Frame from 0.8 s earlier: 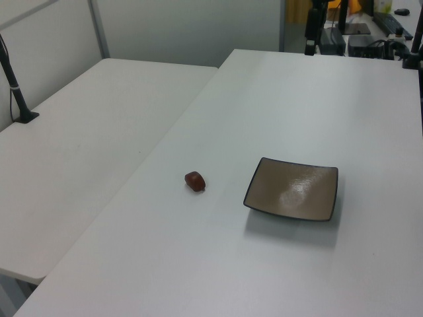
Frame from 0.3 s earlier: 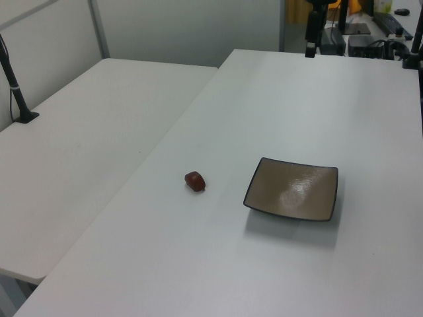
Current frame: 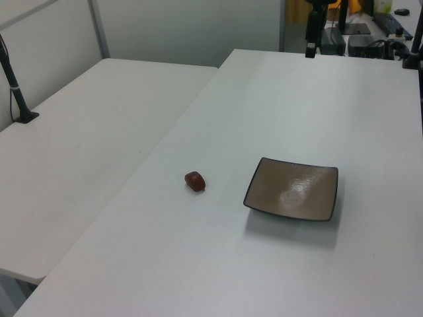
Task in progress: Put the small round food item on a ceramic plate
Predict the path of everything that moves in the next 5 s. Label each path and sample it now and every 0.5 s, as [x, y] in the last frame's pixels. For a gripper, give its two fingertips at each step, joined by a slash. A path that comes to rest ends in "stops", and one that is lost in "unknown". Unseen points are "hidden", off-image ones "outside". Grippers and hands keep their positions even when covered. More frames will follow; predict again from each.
gripper: [315, 48]/[310, 58] [305, 52]/[296, 62] [284, 62]/[262, 69] [238, 105]/[211, 107] [216, 138]/[188, 140] [213, 160]/[186, 165] [211, 169]/[185, 175] [208, 173]/[182, 180] [207, 178]/[182, 187] [202, 181]/[185, 187] [195, 181]/[190, 183]

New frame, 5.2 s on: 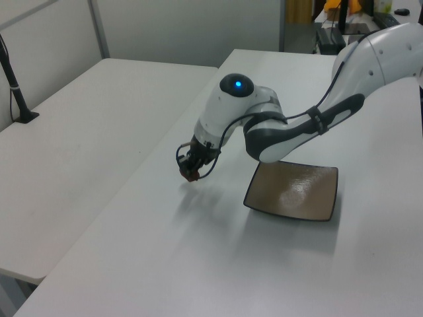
small reddish-brown food item: [190, 172] [192, 139] [229, 114] [270, 109] [292, 127] [293, 163] [288, 183] [287, 191] stops
gripper: [192, 174]/[188, 175] [194, 140]/[188, 141] [230, 114]/[225, 116] [272, 110]/[270, 113] [294, 126]/[293, 129] [294, 162]/[293, 166] [285, 183]/[284, 187] [288, 190]/[286, 194] [289, 186]/[286, 196] [289, 167]/[283, 183] [299, 97]/[290, 111]

